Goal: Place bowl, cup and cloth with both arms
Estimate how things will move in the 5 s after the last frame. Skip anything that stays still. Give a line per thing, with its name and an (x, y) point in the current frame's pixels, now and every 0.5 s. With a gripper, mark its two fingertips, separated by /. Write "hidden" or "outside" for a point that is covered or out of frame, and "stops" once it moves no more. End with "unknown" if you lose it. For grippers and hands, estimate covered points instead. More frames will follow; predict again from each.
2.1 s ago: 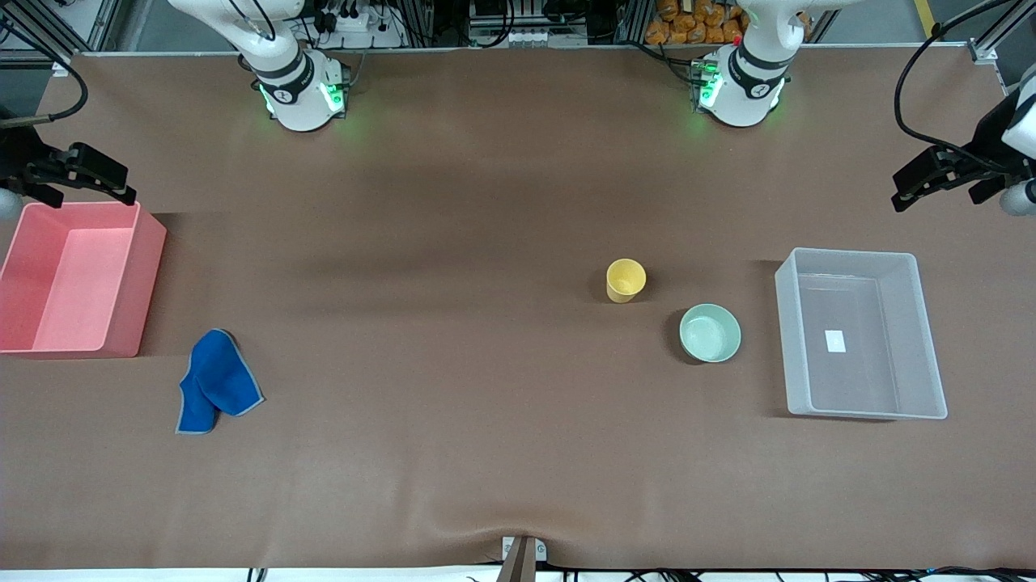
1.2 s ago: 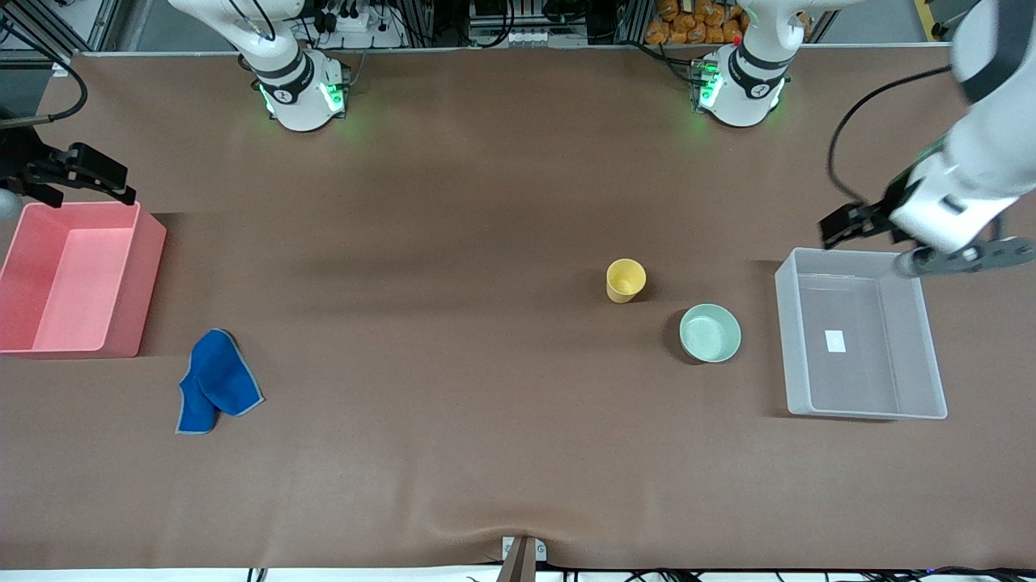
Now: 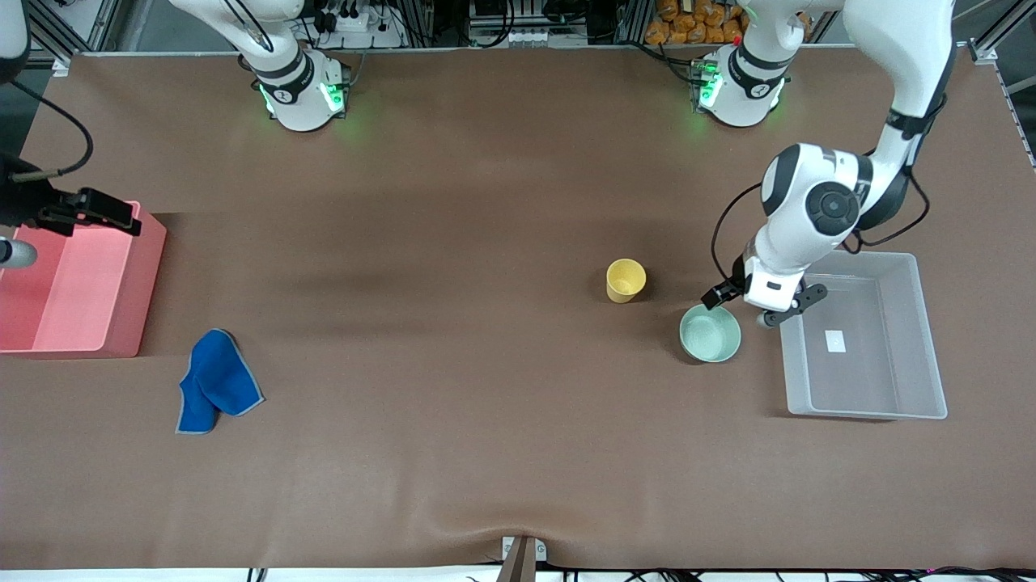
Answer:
pale green bowl: (709, 333) (709, 333) (700, 319) (729, 333) (819, 310) (861, 301) (855, 299) (840, 297) (837, 301) (837, 301) hidden
blue cloth: (218, 382) (218, 382) (218, 382) (218, 382) (218, 382) (218, 382) (221, 384) (239, 386) (220, 376) (204, 353) (191, 328)
robot's left gripper: (709, 306)/(742, 288) (706, 313)/(731, 298) (718, 309)/(720, 308) (752, 319)/(753, 318) (853, 305)/(855, 304) (905, 301)/(907, 301) (884, 304)/(885, 304) (865, 302)/(868, 303) (870, 306)/(910, 314) (847, 297)/(899, 304) (728, 284)/(777, 284)
robot's right gripper: (76, 233)/(138, 232) (85, 283)/(136, 289) (108, 346)/(154, 352) (159, 378)/(202, 380) (176, 384)/(219, 385) (199, 385)/(208, 385) (204, 387)/(206, 387) (219, 389)/(221, 389) (198, 379)/(200, 379) (179, 355)/(181, 355) (169, 326)/(171, 326)

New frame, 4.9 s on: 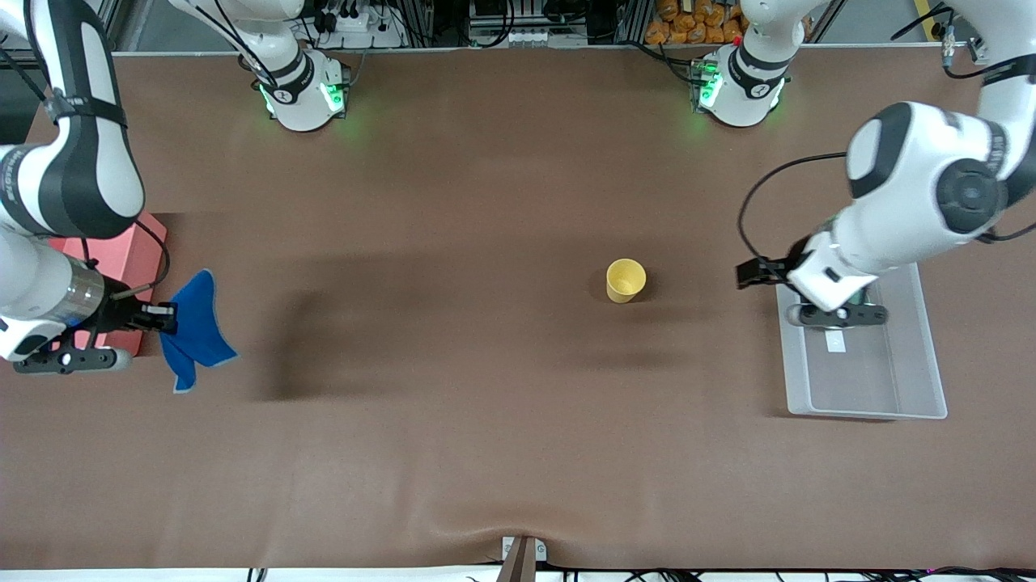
yellow cup: (625, 280) (625, 280) (625, 280) (625, 280) (627, 282) (649, 296) (708, 320) (788, 325) (868, 331) (868, 343) (856, 352)
blue cloth: (196, 330) (164, 319) (132, 308) (89, 298) (33, 279) (19, 271) (28, 275) (48, 285) (69, 294) stops
robot's left gripper: (741, 284)/(791, 285) (663, 281)/(708, 277) (623, 270)/(665, 264) (627, 273)/(664, 270) (638, 277)/(649, 275) (657, 291)/(658, 291) (725, 314)/(727, 313) (829, 325)/(830, 325) (896, 330)/(898, 331) (892, 345)/(894, 345) (877, 350)/(878, 350)
robot's right gripper: (171, 331)/(173, 330) (134, 315)/(137, 314) (105, 307)/(107, 307) (62, 298)/(64, 297) outside/(0, 276) outside outside (25, 292)/(27, 292) (43, 295)/(45, 295) (53, 300)/(59, 298) (4, 312)/(47, 303)

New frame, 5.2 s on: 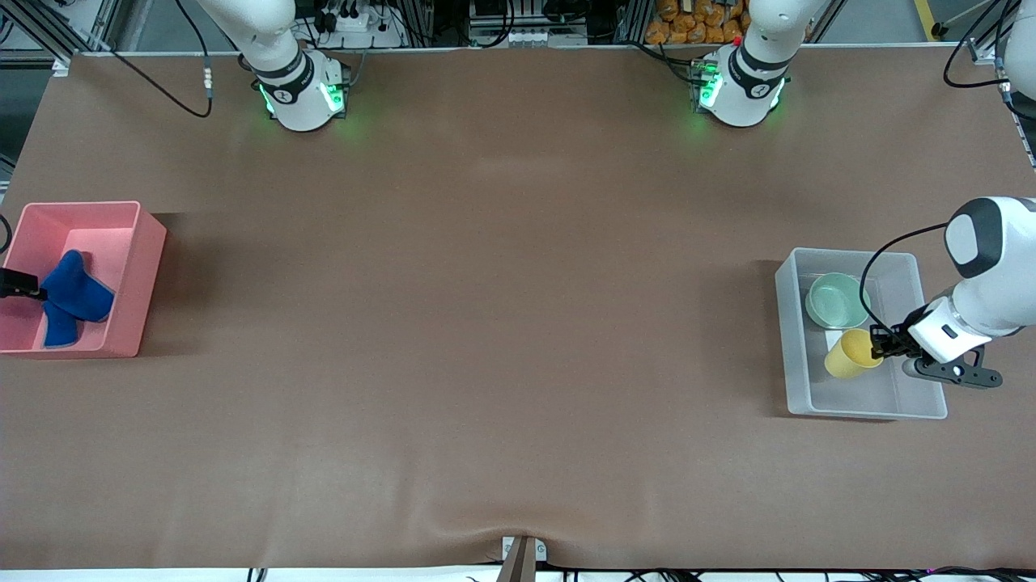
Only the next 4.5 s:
yellow cup: (851, 354) (840, 362) (834, 371) stops
robot's left gripper: (877, 355)/(878, 355) (862, 366)/(863, 366) (849, 368)/(861, 370) (867, 370)/(915, 378) (875, 337)/(937, 338) (871, 319)/(937, 317) (874, 282)/(941, 274) (878, 231)/(945, 221) (869, 199)/(936, 190) (875, 177)/(945, 171)
robot's right gripper: outside/(44, 299) (46, 311)/(99, 298) (97, 298)/(151, 290) (85, 263)/(142, 257) (76, 225)/(136, 219) (60, 214)/(122, 208) (25, 195)/(92, 190) (22, 192)/(88, 187) (5, 195)/(76, 192) (7, 187)/(77, 188)

